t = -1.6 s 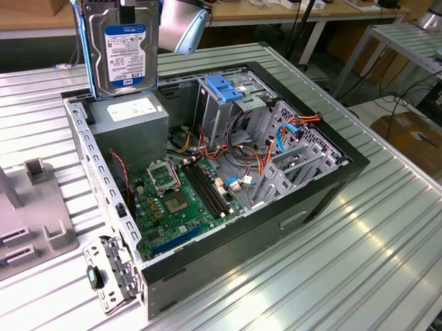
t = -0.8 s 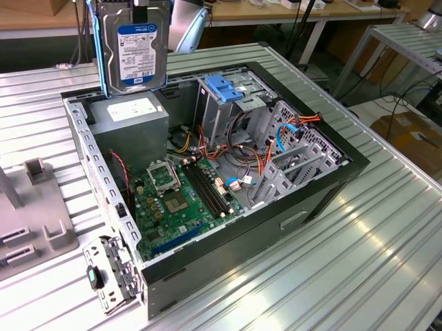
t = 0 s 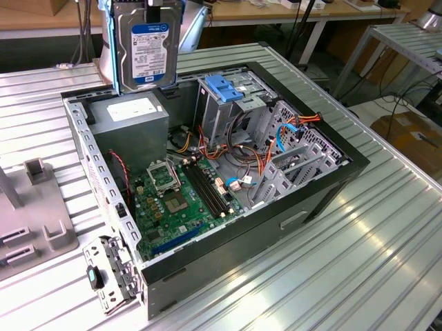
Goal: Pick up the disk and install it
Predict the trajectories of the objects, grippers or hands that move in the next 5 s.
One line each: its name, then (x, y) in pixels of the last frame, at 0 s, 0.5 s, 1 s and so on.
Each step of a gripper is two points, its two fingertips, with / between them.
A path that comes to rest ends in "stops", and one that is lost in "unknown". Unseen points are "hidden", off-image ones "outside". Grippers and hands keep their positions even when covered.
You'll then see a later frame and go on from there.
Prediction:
hard disk in blue caddy: (144, 44) (152, 44) (160, 43) (168, 43) (175, 43) (181, 42) (185, 41) (191, 41) (194, 41) (201, 40) (209, 39)
gripper: (146, 14)/(153, 23) (152, 14)/(160, 22) (163, 13)/(170, 21) (169, 13)/(176, 21) (176, 13)/(184, 20) (182, 12)/(189, 20) (186, 12)/(194, 20) (191, 12)/(199, 19) (195, 12)/(203, 19) (203, 11)/(210, 18) (211, 11)/(219, 18)

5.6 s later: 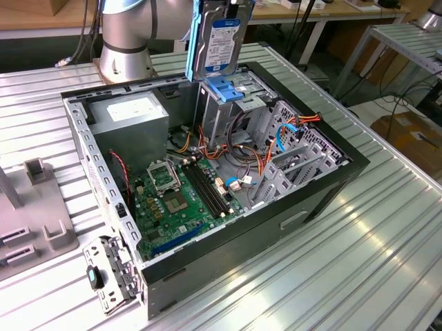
hard disk in blue caddy: (219, 39) (222, 38) (223, 38) (226, 38) (229, 37) (229, 37) (229, 37) (229, 37) (230, 38) (232, 39) (235, 42)
gripper: (222, 10)/(230, 17) (225, 10)/(233, 17) (225, 10)/(233, 17) (227, 10)/(235, 16) (231, 9)/(239, 16) (231, 9)/(239, 16) (232, 9)/(240, 16) (232, 9)/(240, 16) (233, 10)/(241, 17) (236, 12)/(244, 19) (238, 14)/(247, 21)

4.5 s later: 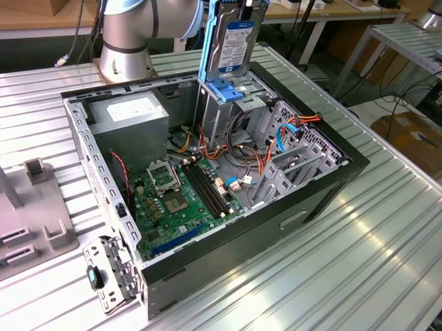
hard disk in blue caddy: (232, 39) (235, 42) (236, 43) (237, 44) (239, 45) (240, 47) (242, 48) (243, 50) (247, 52) (250, 55) (253, 58)
gripper: (236, 12)/(244, 19) (238, 14)/(247, 21) (240, 15)/(248, 23) (240, 16)/(248, 23) (242, 17)/(250, 24) (244, 19)/(253, 27) (245, 20)/(254, 27) (248, 22)/(257, 29) (251, 25)/(260, 32) (254, 27)/(263, 35) (257, 30)/(267, 38)

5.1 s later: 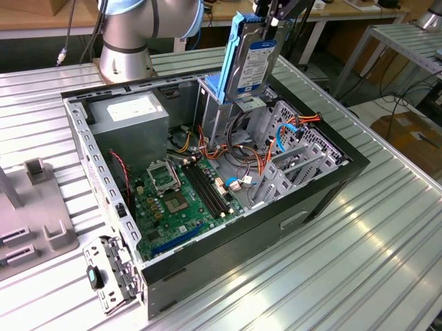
hard disk in blue caddy: (253, 59) (257, 62) (261, 66) (265, 70) (270, 74) (275, 79) (277, 81) (280, 83) (283, 86) stops
gripper: (258, 30)/(267, 38) (262, 34)/(272, 42) (268, 38)/(277, 47) (273, 42)/(283, 51) (278, 47)/(289, 56) (283, 51)/(294, 60) (286, 53)/(297, 62) (287, 54)/(298, 64) (291, 57)/(302, 66) stops

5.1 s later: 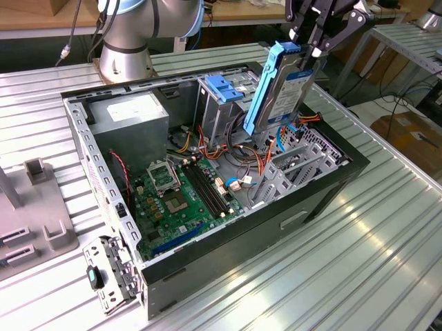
hard disk in blue caddy: (286, 87) (286, 86) (287, 85) (287, 84) (288, 82) (290, 82) (292, 82) (294, 81) (298, 83) (303, 87) (308, 92)
gripper: (293, 58)/(305, 67) (295, 54)/(306, 64) (295, 54)/(306, 63) (296, 52)/(307, 62) (296, 52)/(307, 61) (298, 52)/(309, 61) (300, 52)/(312, 61) (302, 50)/(314, 59) (306, 53)/(318, 62) (311, 57)/(324, 66) (317, 61)/(330, 71)

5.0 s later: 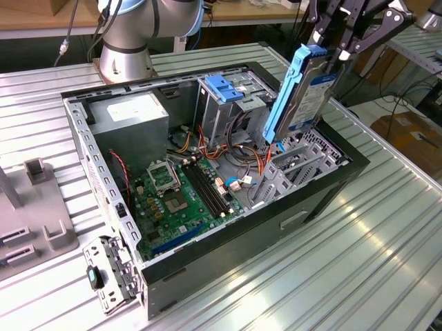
hard disk in blue caddy: (308, 92) (314, 98) (318, 104) (319, 110) (318, 112) (320, 112) (321, 113) (320, 114) (319, 114) stops
gripper: (317, 61)/(330, 71) (323, 67)/(337, 77) (328, 73)/(342, 83) (328, 79)/(342, 89) (329, 80)/(342, 91) (331, 80)/(344, 91) (333, 82)/(346, 92) (332, 83)/(345, 93) (331, 83)/(344, 93) (329, 85)/(342, 96) (329, 86)/(341, 97)

